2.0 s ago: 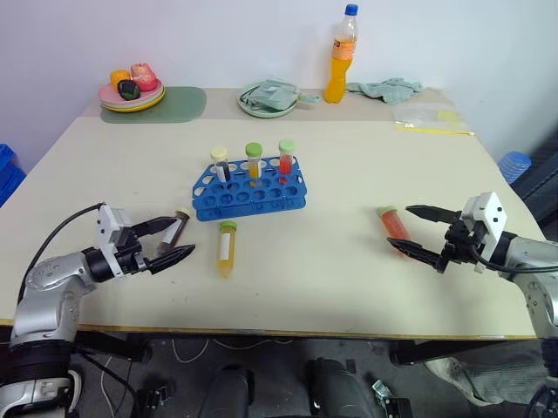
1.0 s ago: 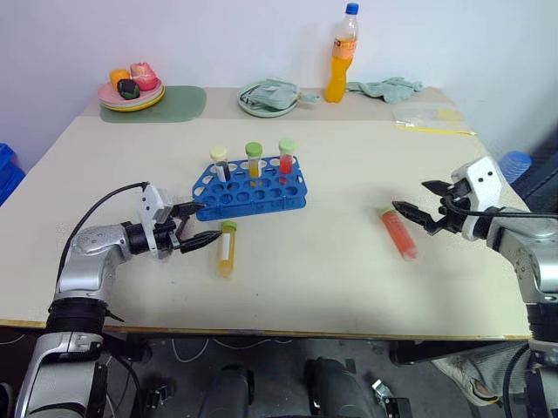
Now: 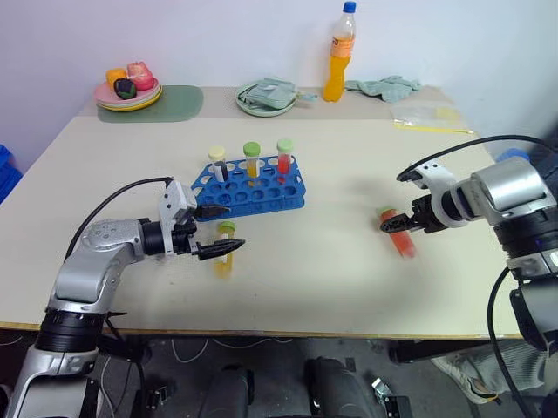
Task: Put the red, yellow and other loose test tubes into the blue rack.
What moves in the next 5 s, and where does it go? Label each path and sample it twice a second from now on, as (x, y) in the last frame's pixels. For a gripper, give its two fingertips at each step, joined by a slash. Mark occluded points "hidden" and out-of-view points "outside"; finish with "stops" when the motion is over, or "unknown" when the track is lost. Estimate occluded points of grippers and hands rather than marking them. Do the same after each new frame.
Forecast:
red test tube with green cap: (397, 232) (397, 232) (397, 232) (398, 231) (354, 208) (317, 147) (303, 156) (288, 165) (284, 172) (283, 179) (283, 182)
left gripper: (231, 209)/(246, 241) (235, 212)/(247, 251) (237, 211)/(252, 252) (237, 214)/(253, 253) (232, 209)/(247, 246) (216, 201)/(233, 234) (208, 196)/(228, 229) (201, 191)/(222, 224) (200, 190)/(222, 223) (200, 193)/(221, 226) (197, 203)/(218, 232)
right gripper: (391, 220)/(380, 228) (389, 224)/(378, 232) (392, 227)/(379, 237) (395, 226)/(389, 234) (355, 206)/(344, 214) (322, 144)/(303, 151) (308, 152)/(291, 159) (294, 159)/(278, 168) (296, 158)/(277, 171) (305, 153)/(279, 171) (324, 151)/(298, 174)

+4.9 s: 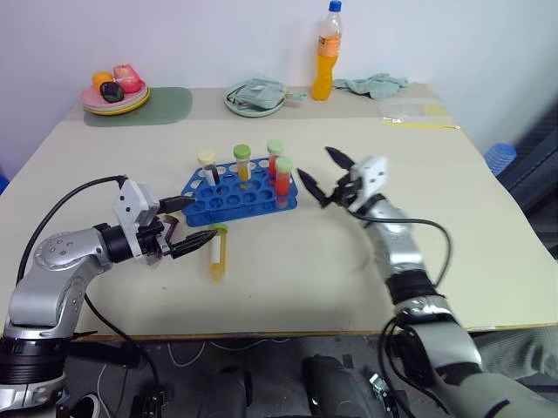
red test tube with green cap: (282, 182) (285, 183) (288, 184) (289, 185) stops
yellow test tube with green cap: (218, 252) (220, 251) (222, 250) (223, 250) (217, 249) (209, 250) (207, 249) (204, 250) (197, 250) (218, 224) (238, 193)
dark test tube with cream cap: (164, 237) (166, 236) (168, 235) (169, 234) hidden (172, 233) (173, 233) (173, 233) (175, 233) hidden hidden
blue test tube rack: (239, 192) (242, 192) (245, 191) (246, 191) stops
left gripper: (196, 199)/(218, 231) (202, 215)/(218, 235) (207, 231)/(218, 239) (212, 235)/(222, 241) (219, 238)/(231, 247) (220, 236)/(234, 247) (210, 231)/(223, 243) (207, 237)/(215, 244) (202, 242)/(209, 247) (221, 217)/(231, 221) (236, 185)/(250, 191)
right gripper: (325, 146)/(296, 168) (321, 168)/(303, 198) (317, 190)/(310, 228) (309, 204)/(306, 246) (305, 208)/(301, 250) (304, 211)/(299, 252) (304, 212)/(298, 253) (304, 211)/(297, 252) (304, 211)/(297, 252) (311, 205)/(303, 245) (328, 199)/(316, 235)

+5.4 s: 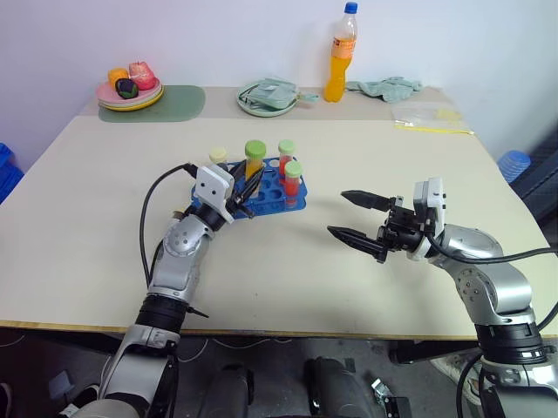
yellow test tube with green cap: (254, 169) (257, 173) (258, 174) (261, 178) (260, 183) (259, 188) stops
left gripper: (248, 159)/(265, 166) (251, 164)/(268, 170) (253, 165)/(269, 171) (255, 169)/(271, 175) (229, 165)/(255, 178) (203, 162)/(239, 181) (175, 184)/(196, 195) (166, 207)/(176, 214) (168, 218)/(180, 228) (169, 225)/(179, 233) (172, 216)/(183, 222)
right gripper: (341, 193)/(327, 227) (341, 192)/(326, 225) (342, 187)/(326, 221) (344, 183)/(326, 217) (339, 182)/(322, 216) (335, 182)/(317, 214) (327, 180)/(310, 212) stops

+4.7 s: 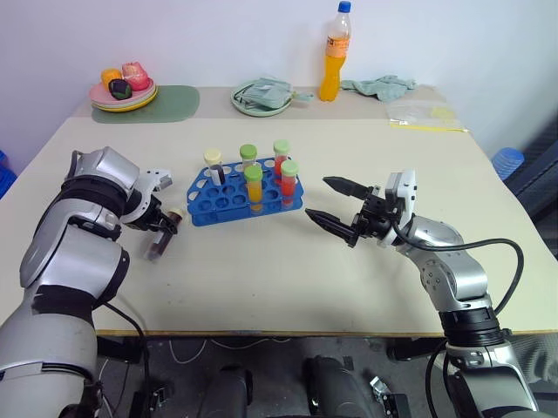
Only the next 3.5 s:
dark test tube with cream cap: (165, 234) (177, 213) (191, 186) (205, 159) (219, 179) (228, 191) stops
left gripper: (168, 226)/(177, 233) (177, 205)/(188, 211) (187, 178)/(202, 183) (197, 151)/(216, 156) (212, 170)/(231, 177) (218, 180)/(238, 188) (189, 181)/(221, 196) (166, 186)/(190, 213)
right gripper: (323, 179)/(305, 210) (323, 184)/(307, 216) (324, 190)/(310, 223) (325, 196)/(313, 230) (328, 194)/(315, 228) (330, 192)/(316, 226) (335, 194)/(322, 228) (357, 199)/(345, 234)

